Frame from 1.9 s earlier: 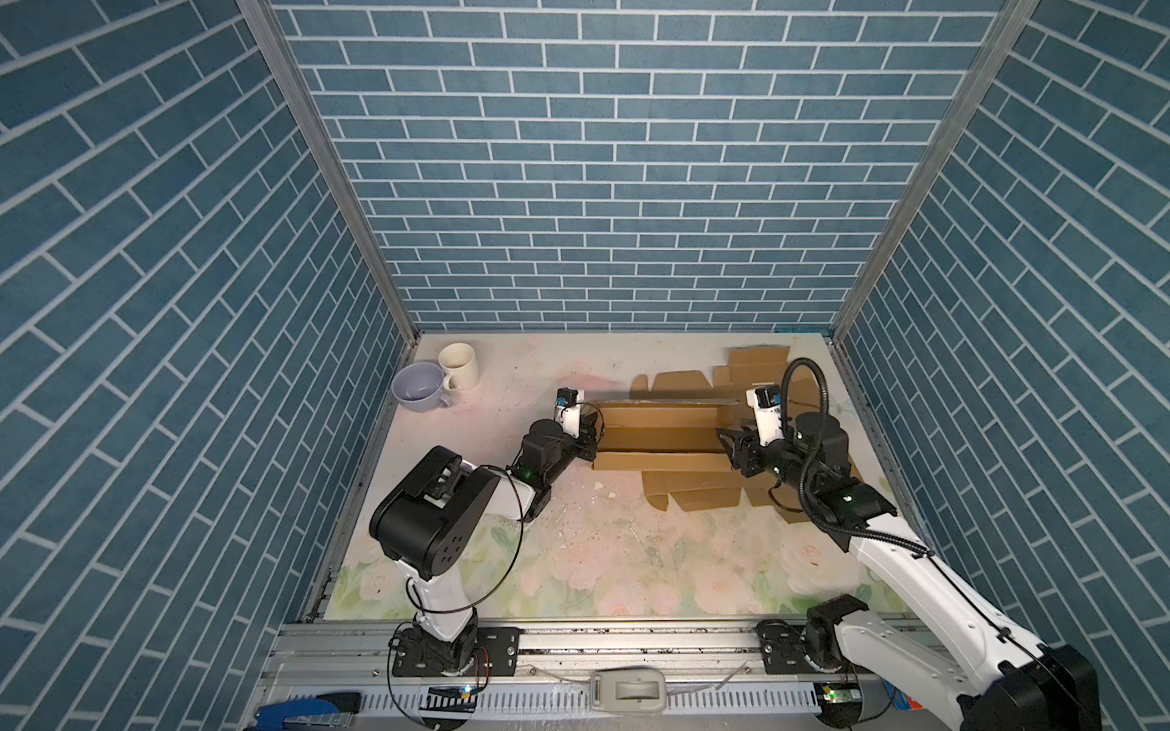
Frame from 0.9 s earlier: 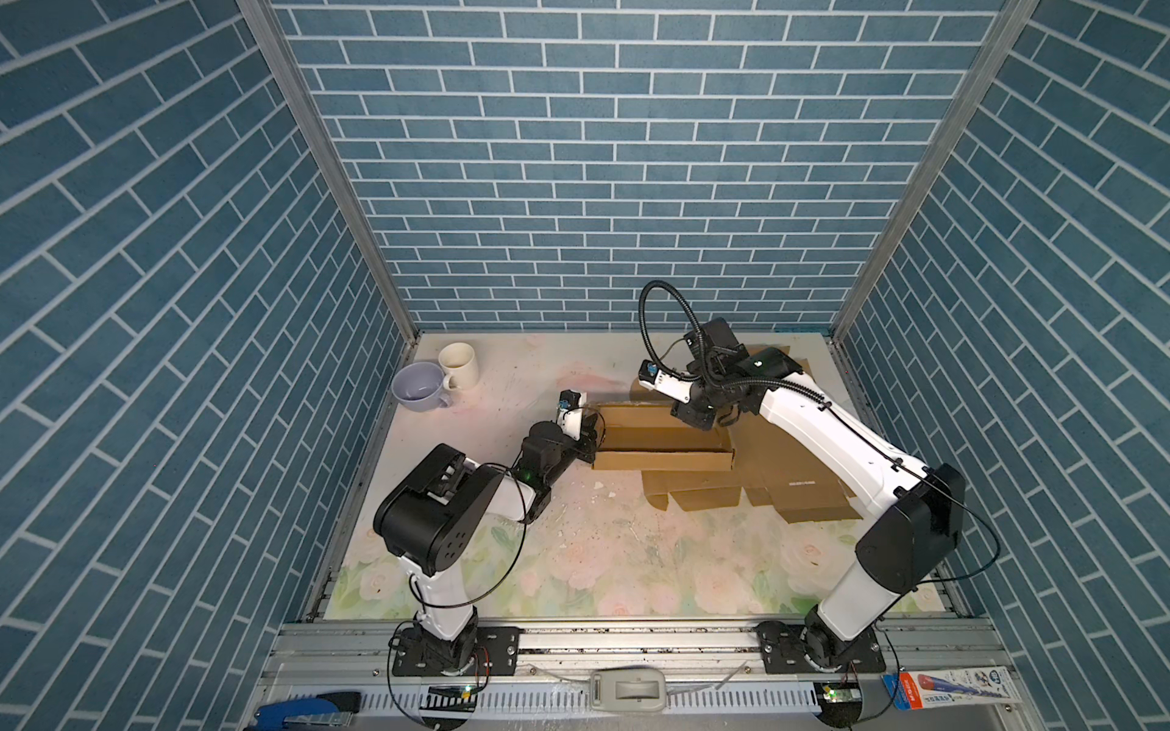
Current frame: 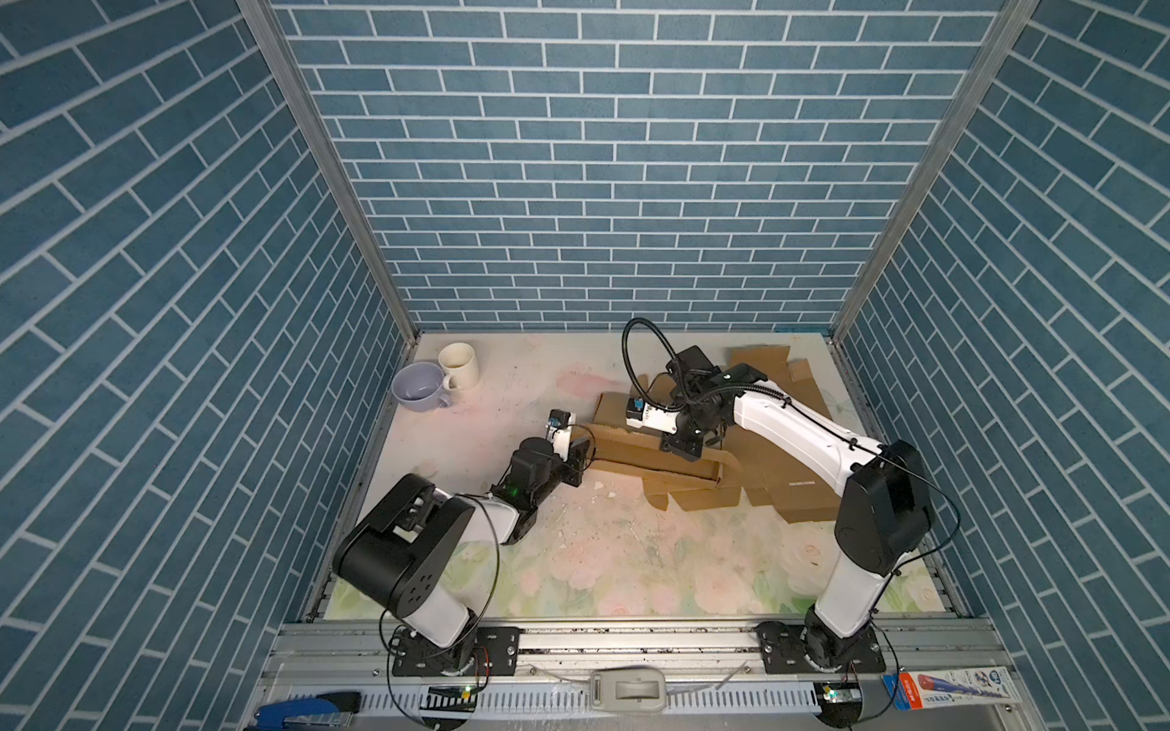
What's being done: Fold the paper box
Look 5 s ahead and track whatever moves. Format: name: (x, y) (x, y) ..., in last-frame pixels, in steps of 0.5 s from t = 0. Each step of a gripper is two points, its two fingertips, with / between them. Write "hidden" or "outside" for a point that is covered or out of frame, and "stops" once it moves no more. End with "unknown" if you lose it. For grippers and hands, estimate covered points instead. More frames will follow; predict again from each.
brown cardboard box: (656, 444) (654, 445) (651, 446) (652, 440) (653, 437) (652, 436) (651, 435) (650, 435) (647, 434) (645, 433) (641, 424)
robot's left gripper: (575, 439)/(588, 444) (547, 422)/(567, 427) (610, 399)/(622, 403) (608, 426)/(620, 428) (577, 400)/(596, 400) (581, 420)/(599, 416) (586, 418)/(597, 415) (585, 418)/(597, 414) stops
robot's right gripper: (664, 448)/(664, 447) (659, 463)/(660, 459) (652, 474)/(658, 458) (651, 466)/(660, 451) (721, 416)/(742, 421) (708, 433)/(727, 453) (693, 431)/(708, 450) (696, 423)/(713, 440) (693, 418)/(708, 436) (686, 428)/(701, 445) (686, 415)/(695, 429)

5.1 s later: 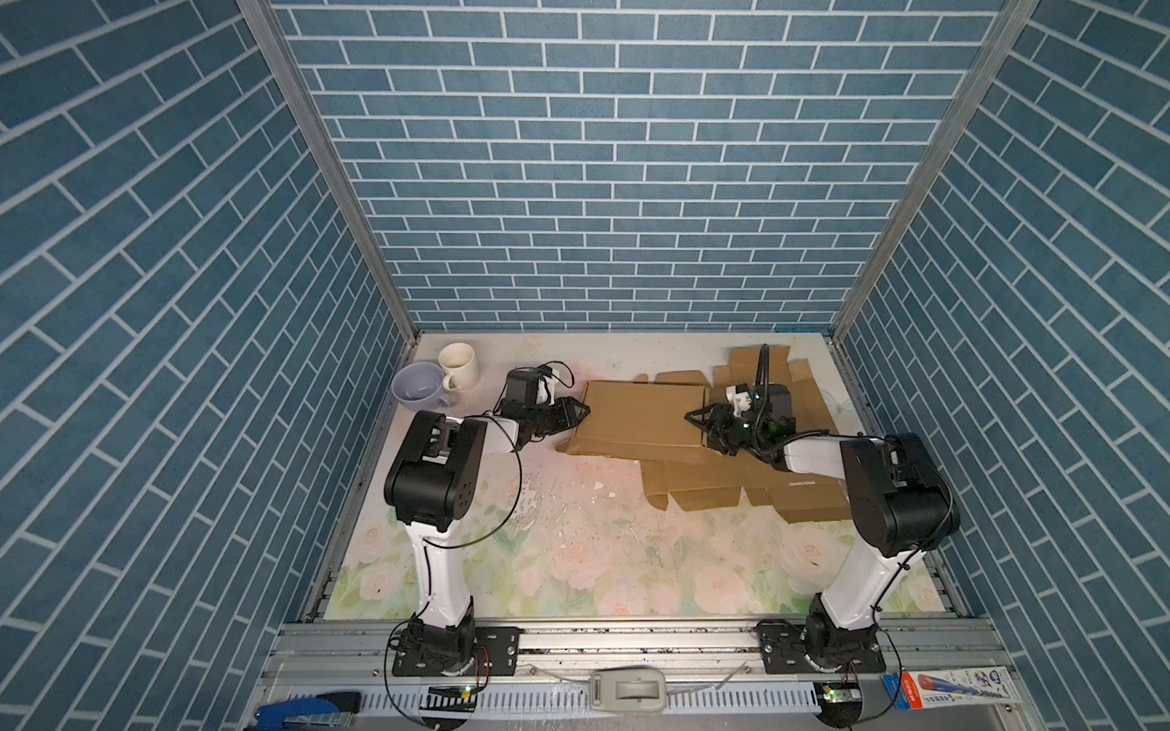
brown cardboard box: (640, 422) (638, 422) (638, 429) (633, 433) (629, 429) (625, 429) (620, 437) (618, 447) stops
robot's left gripper: (575, 417)/(589, 411) (565, 391)/(589, 395) (617, 428)/(630, 466) (610, 438)/(615, 478) (610, 432)/(610, 455) (606, 427)/(607, 449) (597, 436)/(601, 459) (603, 444)/(608, 463) stops
robot's right gripper: (685, 416)/(693, 430) (687, 418)/(692, 433) (685, 426)/(689, 444) (684, 431)/(687, 450) (679, 426)/(682, 445) (697, 409)/(698, 435) (731, 408)/(744, 425) (695, 424)/(717, 429) (681, 426)/(695, 427) (685, 424)/(700, 423) (696, 408)/(709, 404)

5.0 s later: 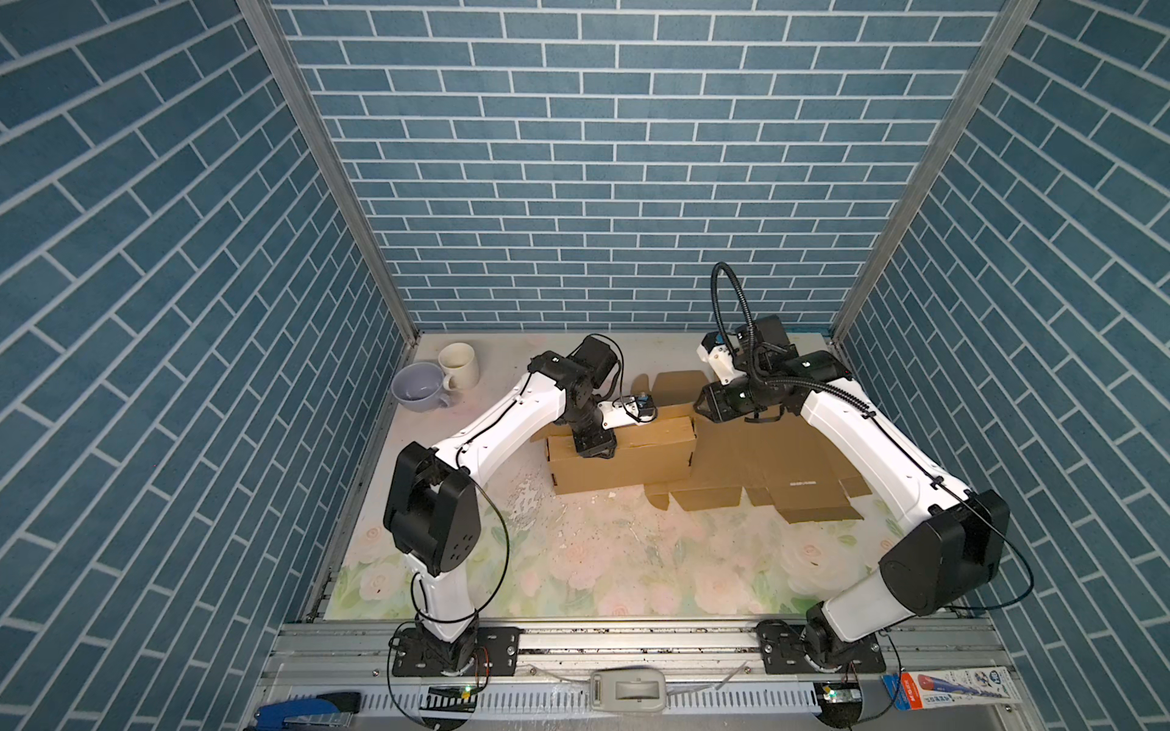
robot's left gripper: (605, 438)/(610, 457) (606, 438)/(610, 456) (606, 438)/(611, 456) (607, 437)/(611, 455) (606, 437)/(611, 455) (606, 437)/(611, 455) (606, 436)/(611, 455) (606, 436)/(611, 454) (606, 435)/(611, 453) (603, 427)/(610, 452) (599, 410)/(608, 442)

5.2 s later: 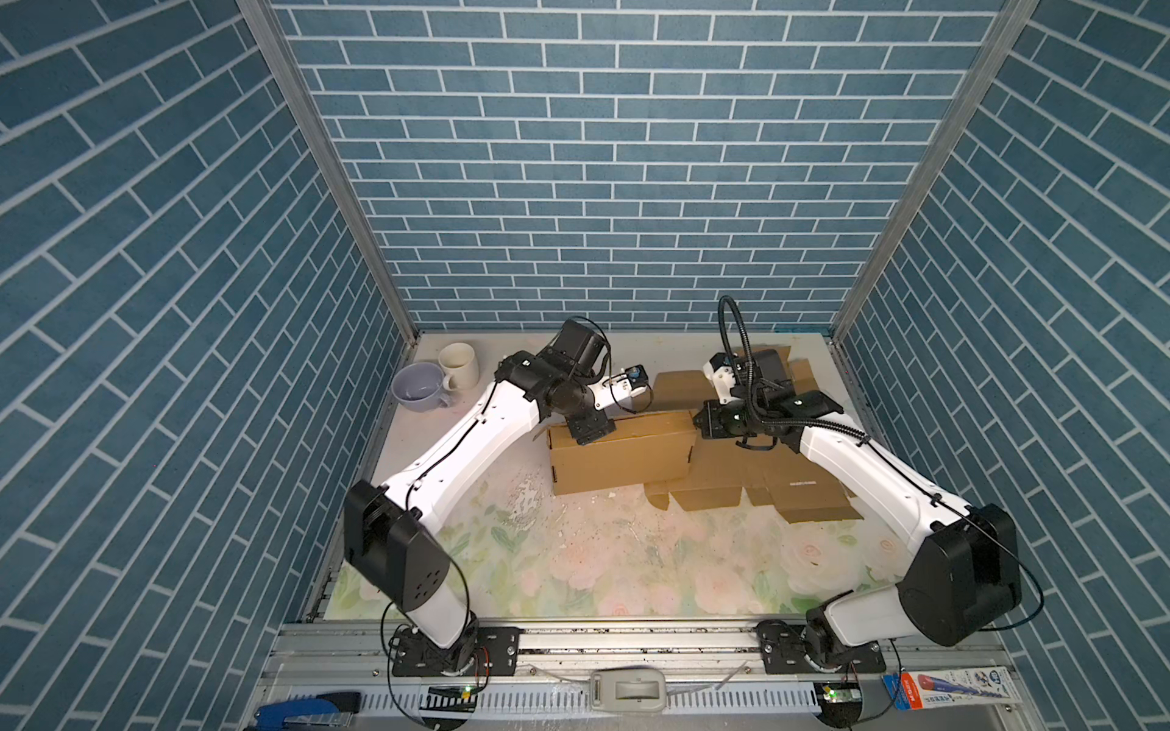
robot's left gripper: (596, 398)/(609, 431) (535, 418)/(558, 441) (525, 431)/(542, 442) (533, 433)/(540, 437) (543, 436)/(544, 437) stops
robot's right gripper: (695, 422)/(695, 422) (696, 423)/(696, 423) (695, 424)/(695, 424) (695, 424)/(695, 424) (695, 425)/(695, 425) (694, 425)/(694, 425) (694, 425)/(694, 425) (690, 426)/(690, 426) (683, 426)/(696, 426) (666, 427)/(692, 396) (627, 440)/(633, 399)

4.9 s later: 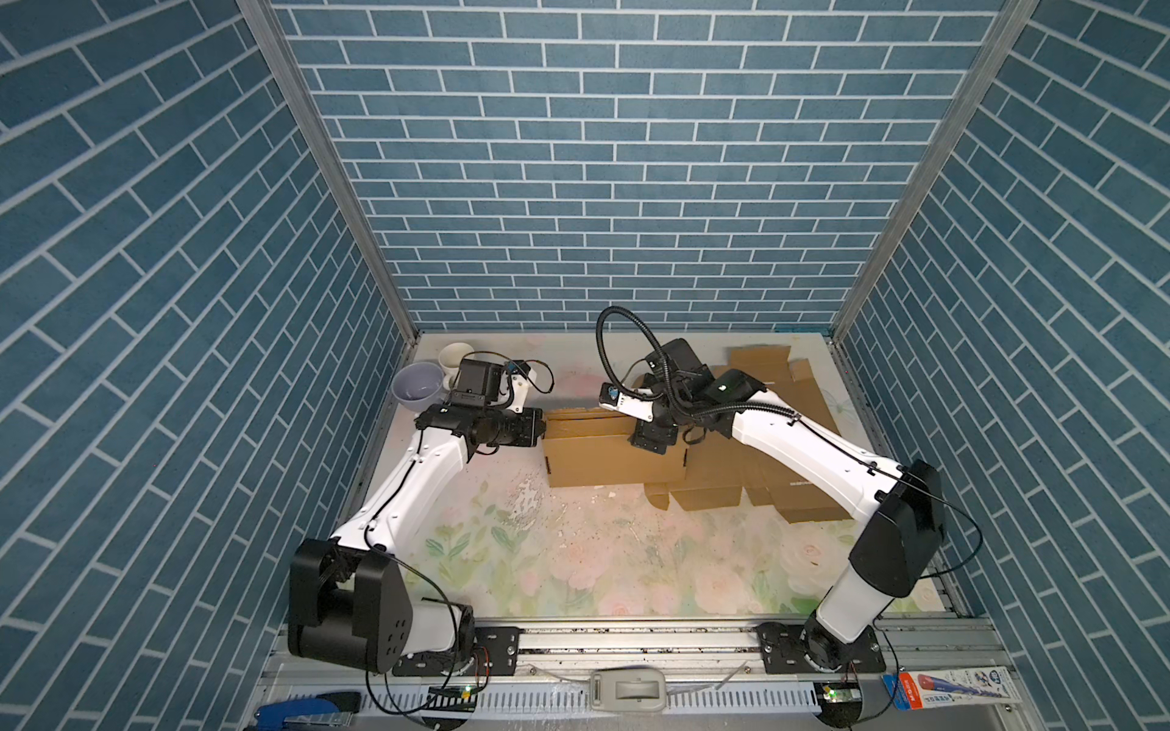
robot's left gripper: (545, 429)/(545, 429) (545, 430)/(546, 430) (534, 434)/(546, 434) (526, 411)/(541, 407) (536, 433)/(548, 431) stops
robot's right gripper: (631, 439)/(639, 397) (623, 441)/(624, 413) (621, 434)/(623, 416) (621, 433)/(623, 417) (621, 435)/(622, 419) (660, 383)/(686, 365) (688, 399)/(704, 401) (686, 414)/(692, 415) (684, 413)/(693, 414) (628, 439)/(646, 407) (621, 441)/(625, 406)

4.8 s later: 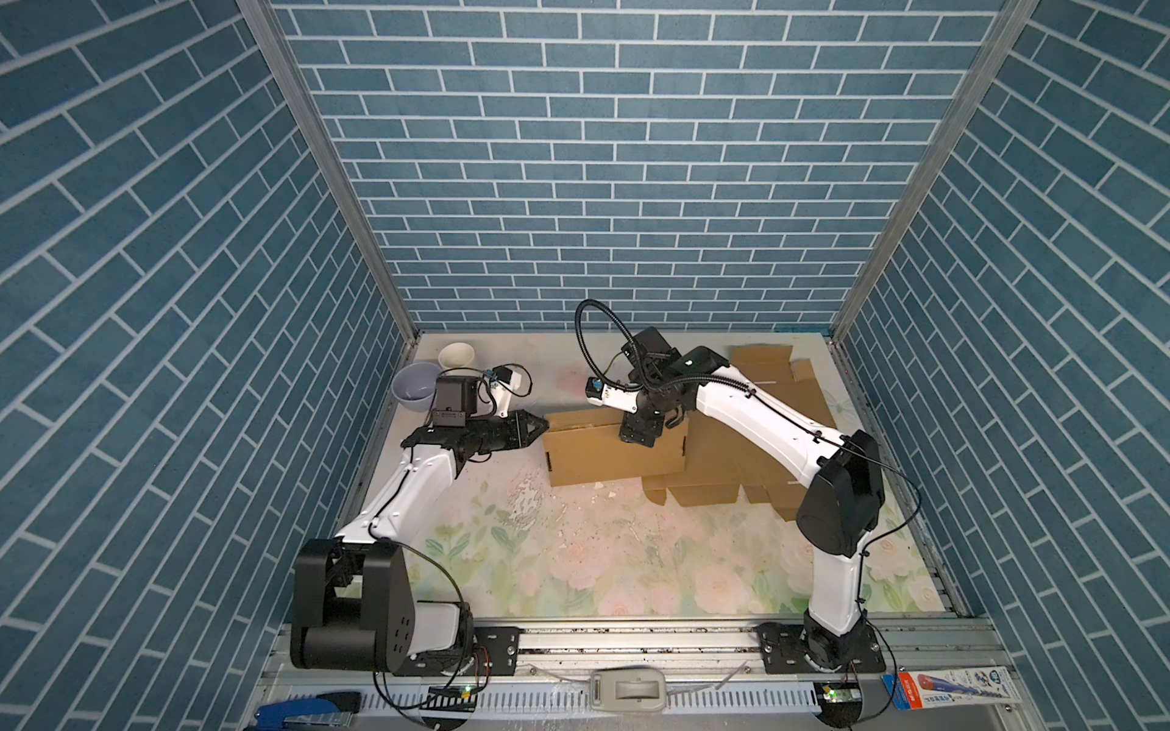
brown cardboard box: (616, 444) (614, 446) (605, 437) (565, 420) (552, 429) (554, 440) (546, 440) (539, 440) (537, 440) (533, 438) (525, 437)
robot's left gripper: (542, 427)/(548, 427) (539, 429)/(547, 429) (497, 416)/(518, 413) (442, 398)/(467, 390) (427, 397)/(466, 383) (460, 402)/(492, 391) (512, 408)/(544, 407) (542, 407)/(571, 409) (632, 433)/(658, 437) (618, 449)/(645, 447) (629, 444)/(654, 438)
robot's right gripper: (624, 439)/(631, 402) (614, 442)/(615, 417) (606, 435)/(607, 417) (563, 397)/(568, 378) (543, 451)/(553, 420) (628, 409)/(652, 412) (595, 429)/(615, 435) (592, 424)/(612, 433) (706, 416)/(727, 426) (695, 442)/(715, 450) (682, 448)/(701, 455)

